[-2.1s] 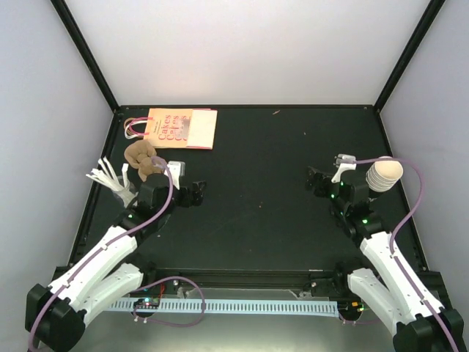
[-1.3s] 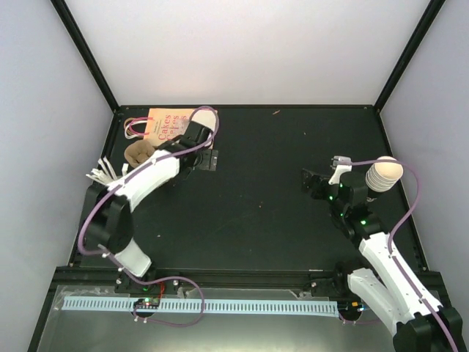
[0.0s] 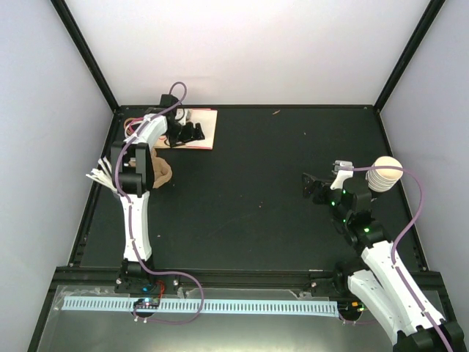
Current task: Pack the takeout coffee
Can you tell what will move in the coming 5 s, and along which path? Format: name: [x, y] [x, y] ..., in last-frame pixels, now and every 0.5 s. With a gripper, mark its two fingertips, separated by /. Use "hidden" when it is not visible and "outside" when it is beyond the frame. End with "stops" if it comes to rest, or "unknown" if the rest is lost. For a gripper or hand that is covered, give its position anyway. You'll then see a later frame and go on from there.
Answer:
printed Cakes paper bag with pink handles: [179, 128] [179, 128] [183, 133] [200, 148] [216, 166] stops
plain orange paper bag: [177, 128] [177, 128] [181, 132] [196, 147] [212, 164] stops
left gripper: [200, 125]/[204, 138] [197, 123]/[205, 136] [199, 129]/[208, 141] [213, 151]/[221, 165] [231, 177]/[238, 193] [228, 173]/[234, 187] [225, 169]/[229, 181] [220, 169]/[226, 182] [220, 172]/[227, 185] [222, 172]/[230, 185] [223, 172]/[231, 185]
right gripper: [303, 174]/[304, 195] [303, 174]/[304, 195] [303, 174]/[304, 195] [303, 174]/[304, 196] [300, 176]/[302, 197] [295, 173]/[298, 190] [290, 169]/[293, 183] [274, 174]/[278, 186] [258, 181]/[261, 190] [244, 182]/[247, 188] [243, 184]/[245, 188]

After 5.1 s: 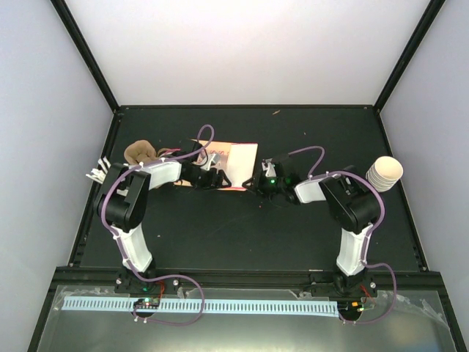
printed Cakes paper bag with pink handles: [217, 165] [229, 156] [243, 145] [246, 156] [238, 198] [235, 206] [235, 186] [239, 198] [238, 211] [237, 204] [240, 191]
plain orange paper bag: [213, 164] [213, 164] [213, 164] [213, 164] [213, 164] [214, 164] [214, 163] [214, 163] [213, 162] [212, 156] [211, 144]
left gripper: [223, 172]/[232, 185] [221, 175]/[226, 185] [218, 179]/[220, 185] [215, 180]/[214, 184] [212, 177]/[211, 180] [212, 175]/[212, 178] [212, 173]/[212, 177] [210, 173]/[210, 177] [210, 175]/[209, 178] [208, 178]/[207, 182] [207, 185]/[206, 191]
right gripper: [243, 184]/[245, 188] [250, 177]/[252, 180] [258, 169]/[259, 173] [265, 183]/[266, 186] [271, 218]/[272, 221] [270, 219]/[272, 222] [266, 201]/[268, 204] [270, 211]/[271, 214] [271, 221]/[272, 223] [268, 213]/[270, 216] [269, 202]/[271, 205]

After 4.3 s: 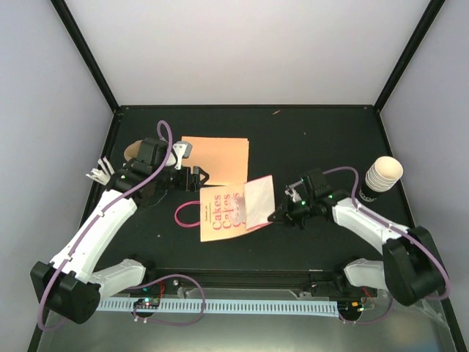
printed Cakes paper bag with pink handles: [235, 210] [239, 196] [242, 183] [245, 177] [248, 182] [251, 190] [251, 190] [251, 191] [251, 192] [249, 194] [243, 196]
plain orange paper bag: [213, 161] [211, 149] [210, 138] [210, 132] stops
left gripper: [209, 175]/[208, 179] [207, 182]/[206, 187] [206, 189]/[205, 195] [208, 197]/[206, 204] [207, 206]/[206, 212] [209, 209]/[207, 213] [202, 202]/[200, 207] [198, 200]/[197, 205] [196, 199]/[195, 204] [193, 193]/[192, 197] [191, 183]/[190, 188]
right gripper: [267, 218]/[270, 221] [269, 207]/[271, 210] [270, 195]/[271, 198] [272, 190]/[273, 194] [277, 197]/[278, 200] [281, 206]/[283, 209] [282, 206]/[284, 210] [282, 207]/[284, 210] [282, 208]/[283, 211] [280, 208]/[282, 211] [274, 203]/[280, 211]

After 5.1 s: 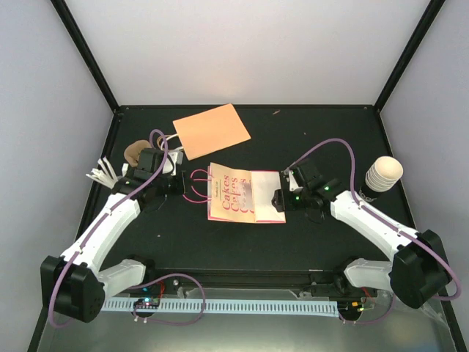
printed Cakes paper bag with pink handles: [243, 195] [244, 195] [244, 196] [244, 196] [242, 196] [238, 195] [237, 195] [239, 194] [239, 194] [237, 192] [235, 186]
right gripper: [272, 202]/[278, 211] [265, 198]/[271, 210] [258, 194]/[264, 209] [254, 194]/[260, 210] [253, 197]/[259, 214] [262, 196]/[268, 213] [264, 194]/[269, 212] [254, 200]/[260, 218] [246, 212]/[253, 230] [247, 213]/[254, 230] [260, 205]/[265, 221]

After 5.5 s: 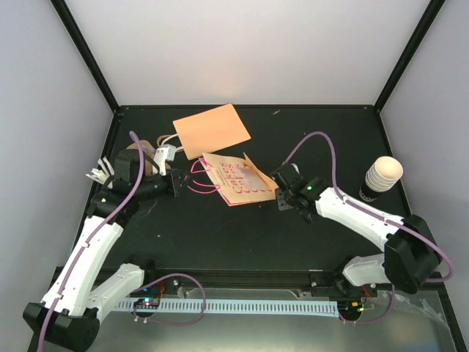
printed Cakes paper bag with pink handles: [236, 180] [235, 184] [239, 192] [240, 193] [239, 194] [236, 187] [234, 183] [232, 182] [230, 181] [227, 183] [230, 188]
right gripper: [276, 191]/[280, 210] [269, 187]/[274, 205] [256, 186]/[263, 203] [241, 203]/[250, 220] [245, 209]/[253, 226] [257, 201]/[263, 217] [264, 194]/[270, 209] [262, 188]/[268, 204] [260, 183]/[266, 200] [252, 184]/[261, 200] [245, 191]/[255, 207]

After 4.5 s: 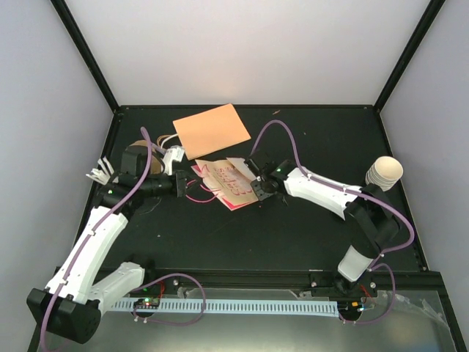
printed Cakes paper bag with pink handles: [227, 183] [230, 188] [234, 193] [236, 191] [236, 187] [235, 183] [233, 183] [230, 182] [228, 183] stops
right gripper: [251, 184]/[260, 200] [244, 192]/[254, 208] [237, 199]/[248, 215] [243, 202]/[253, 218] [253, 199]/[261, 215] [262, 194]/[268, 211] [260, 190]/[267, 207] [253, 185]/[261, 202] [246, 184]/[255, 200] [239, 183]/[248, 199] [237, 182]/[246, 198]

